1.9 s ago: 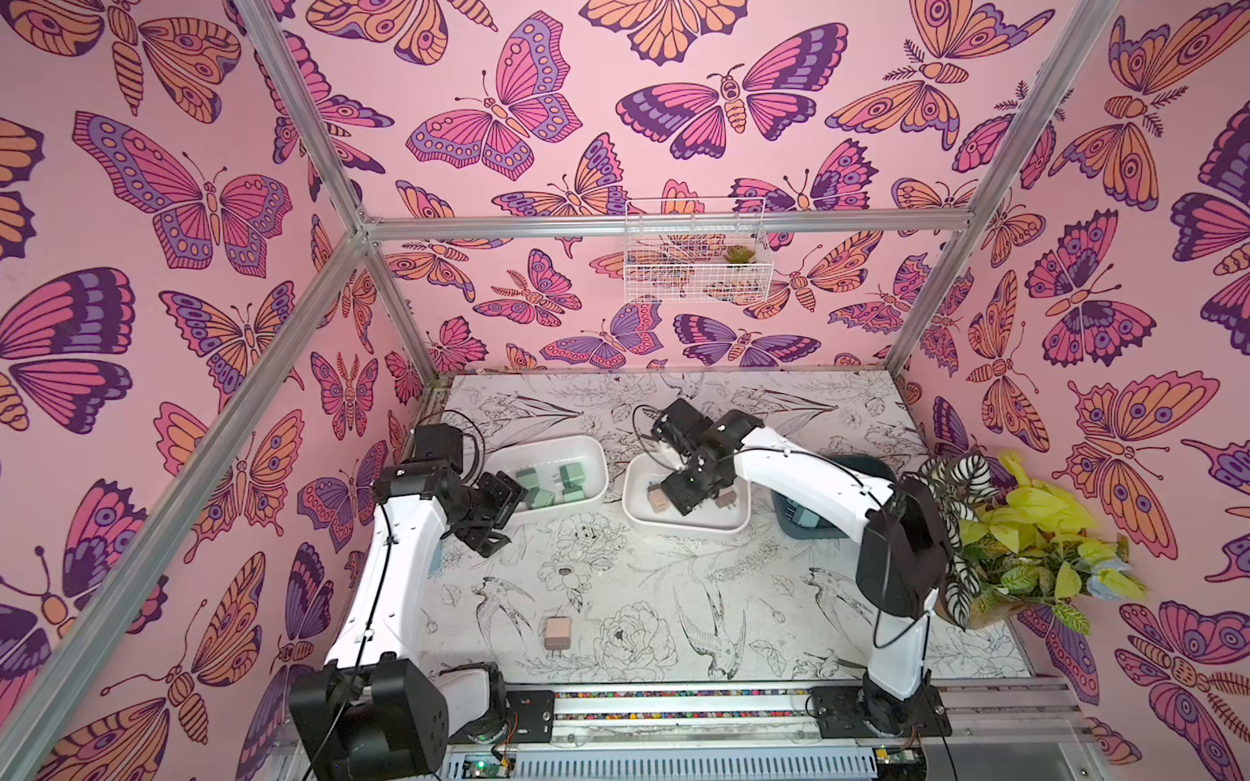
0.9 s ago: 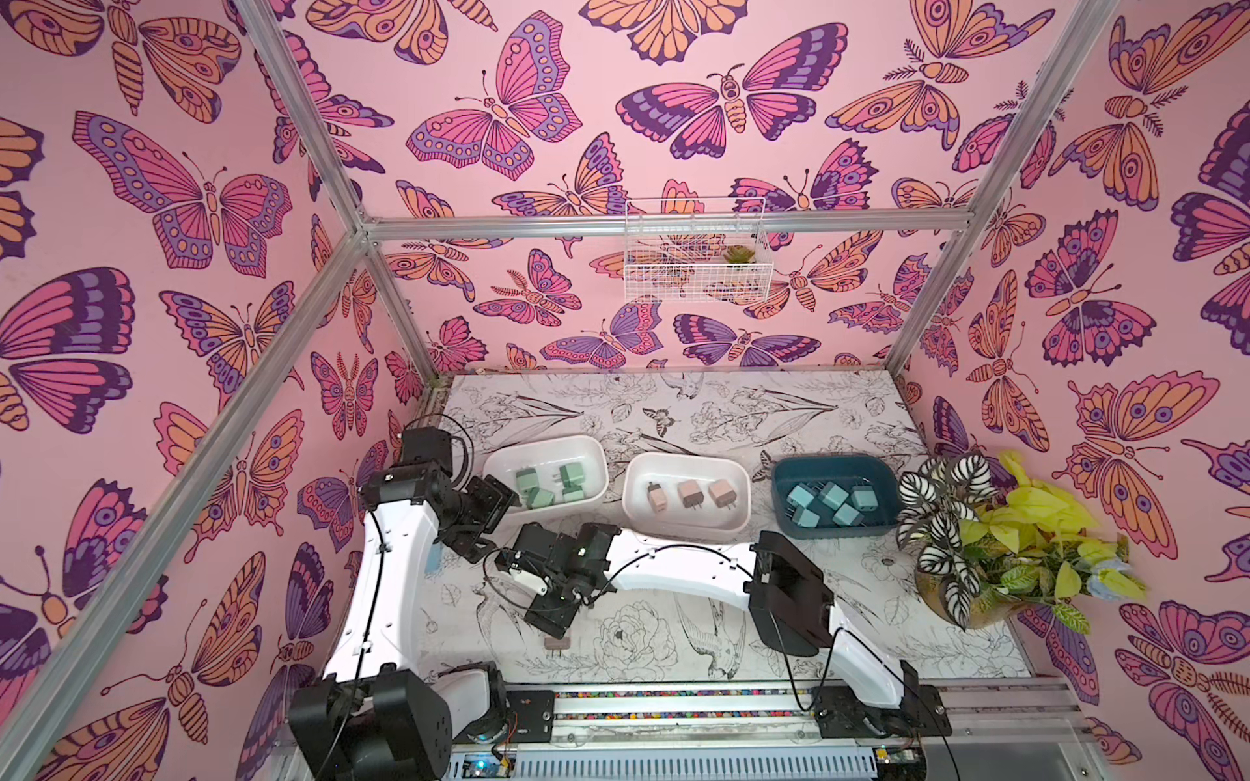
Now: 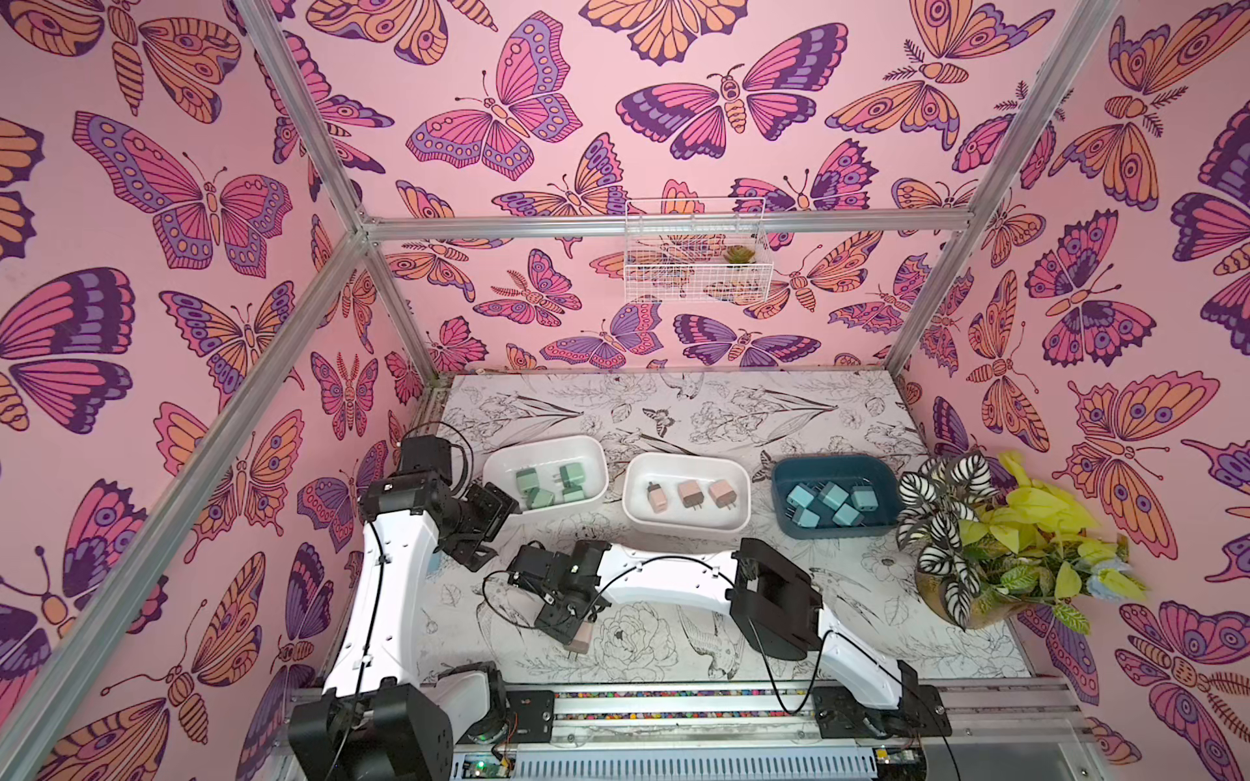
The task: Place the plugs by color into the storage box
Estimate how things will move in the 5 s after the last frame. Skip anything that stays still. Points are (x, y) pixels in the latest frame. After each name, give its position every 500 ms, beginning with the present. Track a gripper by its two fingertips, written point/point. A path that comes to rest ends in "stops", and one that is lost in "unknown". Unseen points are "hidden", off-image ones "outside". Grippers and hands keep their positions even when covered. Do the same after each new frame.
robot's right gripper: (554, 628)/(576, 590) (586, 624)/(607, 584) (600, 613)/(621, 571) (612, 640)/(626, 595) (609, 652)/(619, 606) (596, 648)/(607, 603) (578, 645)/(590, 601) (586, 627)/(596, 600) (602, 611)/(613, 591) (621, 581)/(634, 563) (658, 523)/(673, 509)

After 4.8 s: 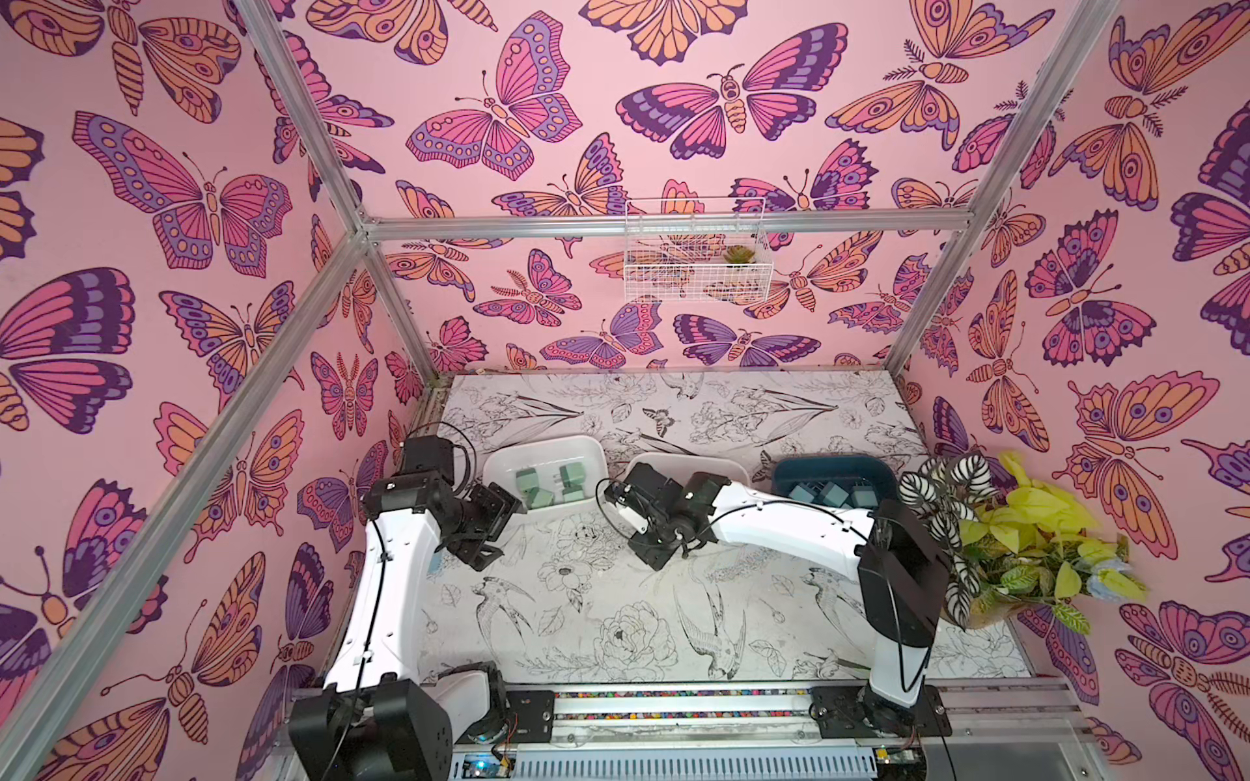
robot's left gripper: (503, 550)/(525, 512) (503, 550)/(526, 511) (503, 550)/(526, 511) (504, 550)/(526, 511) (509, 530)/(538, 497) (508, 524)/(539, 493) (508, 509)/(540, 480) (507, 509)/(540, 480) (508, 507)/(542, 479) (508, 508)/(543, 482) (495, 504)/(544, 474)
robot's right gripper: (641, 554)/(654, 538) (678, 493)/(694, 481) (676, 511)/(692, 500) (675, 518)/(690, 508) (672, 519)/(690, 509) (671, 522)/(691, 509) (668, 514)/(690, 500) (665, 506)/(692, 491) (665, 499)/(695, 482) (678, 502)/(711, 485) (694, 505)/(727, 488)

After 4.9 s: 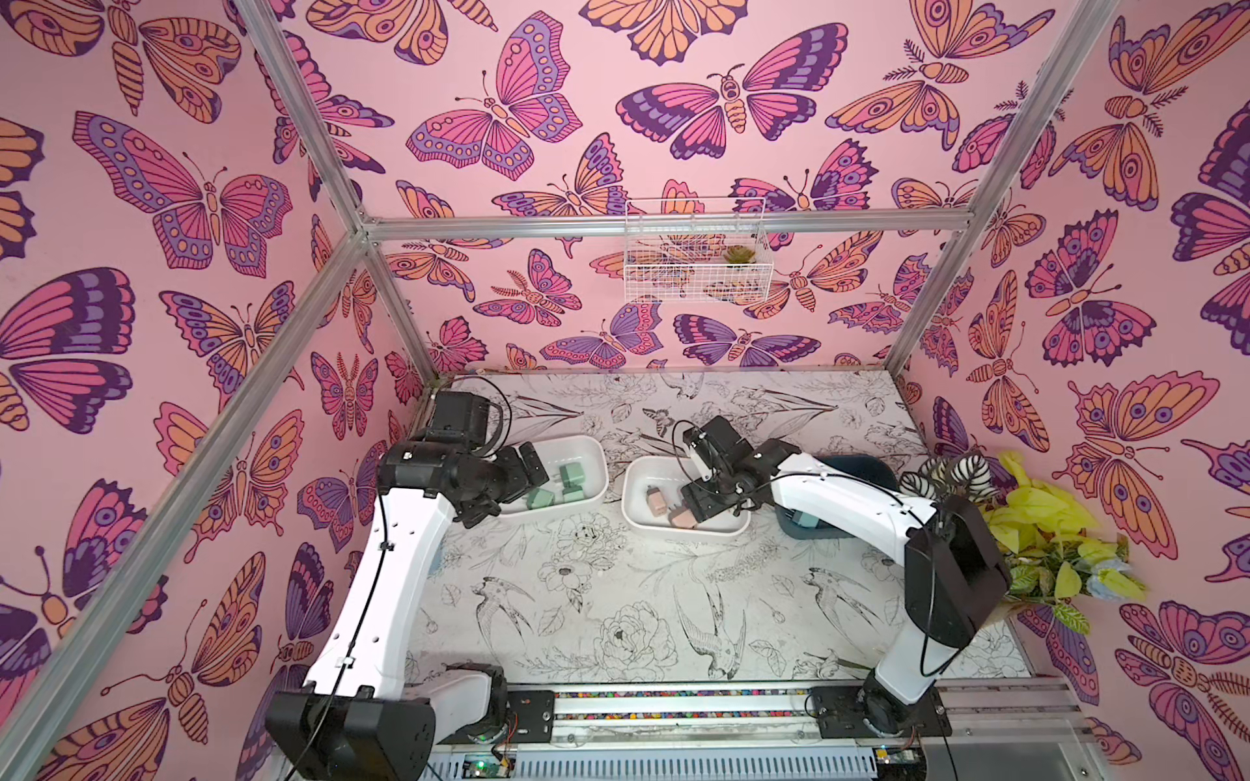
robot's left gripper: (497, 504)/(545, 474) (489, 503)/(539, 475) (468, 515)/(521, 489) (460, 521)/(511, 507) (451, 504)/(497, 484) (454, 498)/(500, 479) (453, 499)/(499, 479) (447, 493)/(492, 473) (494, 477)/(540, 477) stops
robot's right gripper: (691, 505)/(724, 487) (711, 492)/(756, 476) (747, 483)/(797, 476) (848, 493)/(903, 508) (849, 499)/(902, 512) (827, 475)/(877, 485) stops

